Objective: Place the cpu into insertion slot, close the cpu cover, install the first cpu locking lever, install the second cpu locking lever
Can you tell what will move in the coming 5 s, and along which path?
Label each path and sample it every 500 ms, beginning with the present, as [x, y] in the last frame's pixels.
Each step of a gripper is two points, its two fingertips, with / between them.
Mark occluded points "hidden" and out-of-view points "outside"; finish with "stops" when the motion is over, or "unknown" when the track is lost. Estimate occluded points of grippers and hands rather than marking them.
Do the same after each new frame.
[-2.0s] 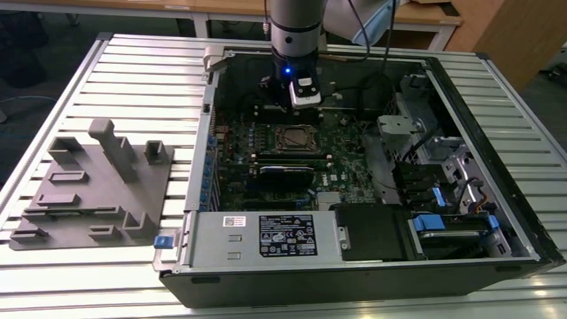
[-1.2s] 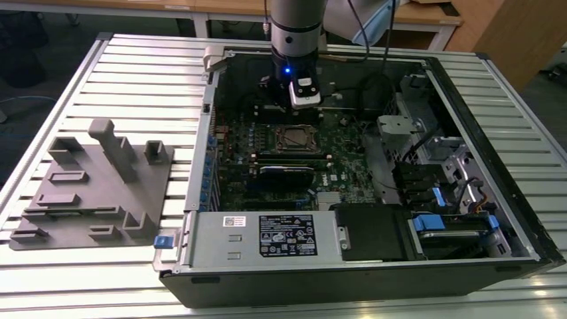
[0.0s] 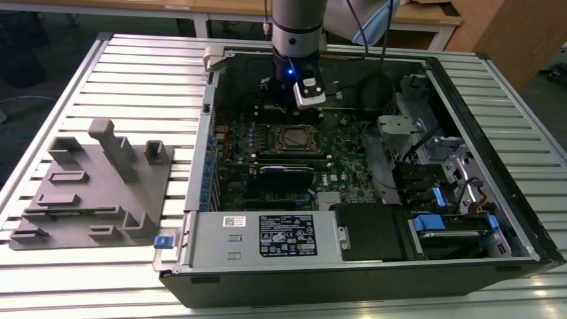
gripper: [291, 120]/[291, 120] [294, 120]/[294, 120] [296, 120]/[295, 120] [296, 120]/[295, 120] [295, 120]/[295, 120] [295, 122]/[295, 122] [295, 125]/[295, 125] [296, 129]/[296, 129] stops

